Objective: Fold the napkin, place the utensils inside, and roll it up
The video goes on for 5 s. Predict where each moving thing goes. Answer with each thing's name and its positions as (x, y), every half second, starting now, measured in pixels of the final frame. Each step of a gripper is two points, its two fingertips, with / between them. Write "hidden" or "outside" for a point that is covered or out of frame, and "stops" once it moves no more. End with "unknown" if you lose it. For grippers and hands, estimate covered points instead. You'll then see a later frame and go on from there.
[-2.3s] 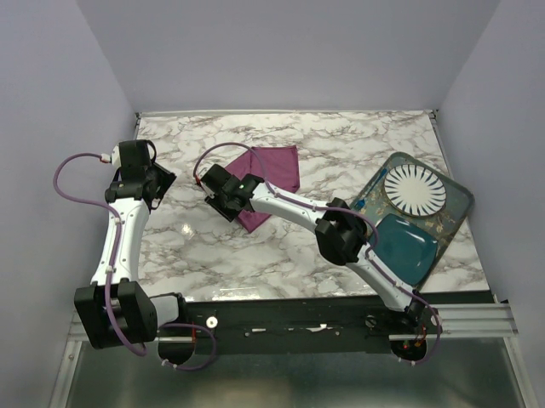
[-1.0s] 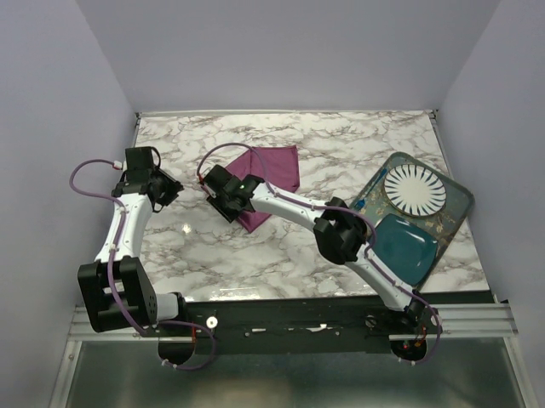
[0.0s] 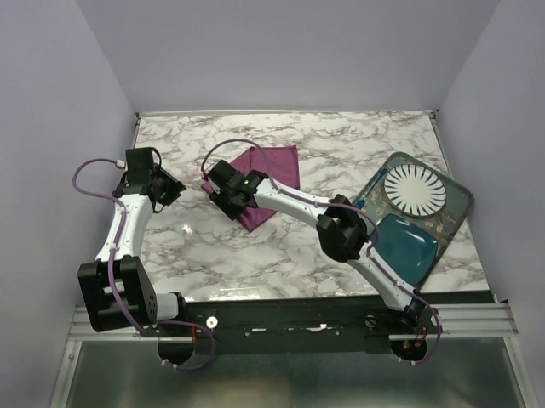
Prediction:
robot's left gripper: (180, 192)/(184, 187) (181, 193)/(185, 188) (181, 194)/(185, 189) (186, 204)/(193, 195) (203, 214)/(210, 200) (219, 207)/(225, 194) (222, 202)/(225, 197) (224, 202)/(224, 202) stops
robot's right gripper: (231, 216)/(240, 207) (232, 217)/(240, 208) (234, 214)/(239, 208) (237, 211)/(238, 209) (235, 213)/(236, 211) (235, 214)/(236, 213) (236, 214)/(236, 214) (237, 216)/(239, 215) (232, 220)/(243, 212) (231, 224)/(241, 213) (239, 218)/(239, 218)

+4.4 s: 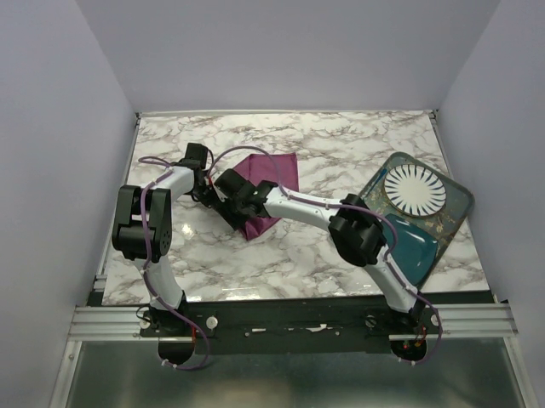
robot's left gripper: (225, 204)/(225, 204) (225, 205)/(225, 205) (219, 206)/(225, 201) (223, 200)/(226, 198) (233, 204)/(233, 204) (237, 206)/(237, 206) (238, 206)/(238, 206) (238, 205)/(238, 205) (238, 205)/(238, 205) (228, 206)/(232, 203) (214, 206)/(218, 203)
robot's right gripper: (231, 224)/(241, 213) (239, 219)/(240, 217) (240, 217)/(240, 217) (243, 218)/(243, 218) (243, 220)/(243, 220) (243, 220)/(243, 220) (243, 214)/(250, 213) (243, 223)/(253, 217) (242, 222)/(254, 211) (240, 225)/(249, 216) (241, 225)/(246, 221)

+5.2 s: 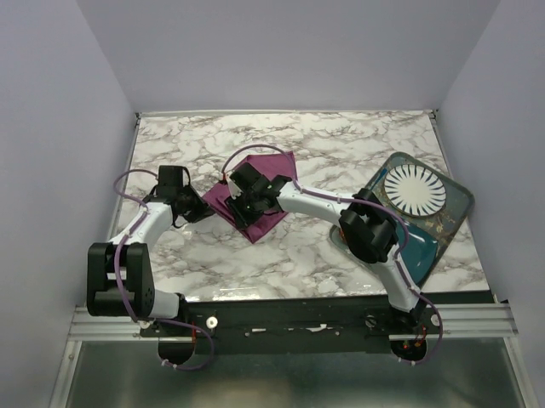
robot's left gripper: (214, 211)/(214, 211) (225, 203)/(225, 203) (224, 208)/(224, 208) (199, 200)/(199, 200) (195, 208)/(195, 208) (193, 210)/(193, 210) (196, 216)/(196, 216) (203, 227)/(215, 208) (221, 219)/(228, 205) (224, 215)/(226, 212) (224, 215)/(224, 215)
robot's right gripper: (237, 228)/(243, 223) (236, 232)/(242, 228) (236, 229)/(245, 222) (227, 223)/(236, 211) (228, 228)/(239, 214) (229, 228)/(236, 218) (233, 222)/(234, 220) (232, 222)/(234, 221) (231, 223)/(232, 222) (231, 222)/(233, 221) (231, 227)/(239, 220)

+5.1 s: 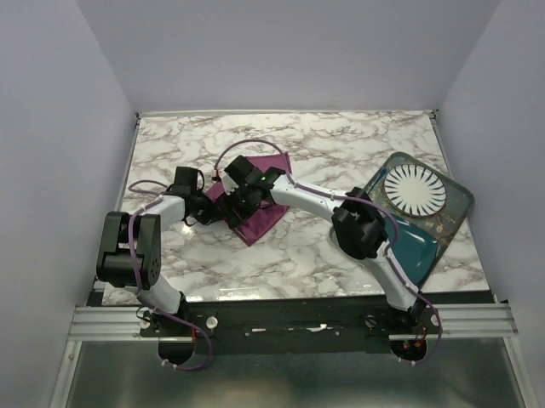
robot's left gripper: (224, 215)/(224, 215) (223, 218)/(223, 218) (223, 217)/(223, 217) (222, 216)/(222, 216) (216, 216)/(223, 210) (217, 213)/(225, 207) (219, 224)/(235, 208) (228, 216)/(232, 211) (230, 214)/(230, 214) stops
robot's right gripper: (231, 228)/(241, 218) (232, 241)/(243, 227) (235, 230)/(241, 221) (236, 226)/(236, 226) (237, 225)/(237, 225) (238, 226)/(238, 226) (239, 225)/(239, 225) (239, 225)/(239, 225) (237, 225)/(242, 221) (232, 242)/(243, 229) (238, 239)/(249, 224)

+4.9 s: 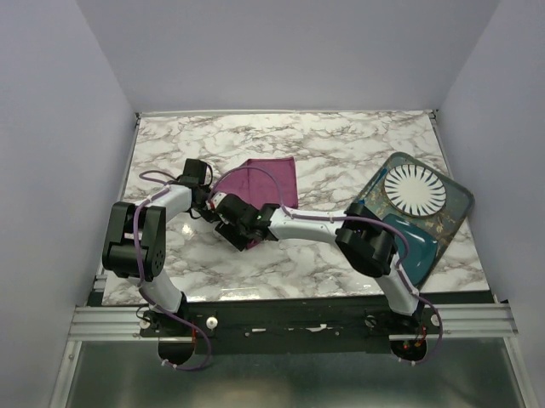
robot's left gripper: (230, 217)/(230, 217) (230, 217)/(230, 217) (228, 218)/(228, 218) (219, 210)/(227, 203) (229, 213)/(229, 213) (234, 212)/(234, 212) (237, 213)/(237, 213) (239, 213)/(239, 213) (237, 214)/(240, 211) (219, 202)/(225, 198) (217, 222)/(221, 218)
robot's right gripper: (237, 240)/(249, 226) (236, 237)/(246, 225) (240, 229)/(240, 229) (242, 228)/(242, 228) (243, 227)/(243, 227) (245, 226)/(245, 226) (245, 226)/(245, 226) (246, 221)/(252, 220) (244, 222)/(253, 217) stops

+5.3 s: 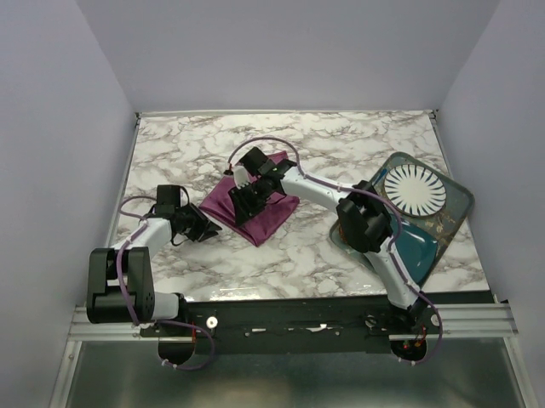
robot's left gripper: (218, 231)/(220, 228) (216, 226)/(219, 223) (206, 214)/(208, 212) (194, 222)/(196, 220) (190, 222)/(191, 220) (191, 229)/(196, 222) (208, 227)/(215, 214) (224, 221)/(231, 206) (229, 212)/(229, 211) stops

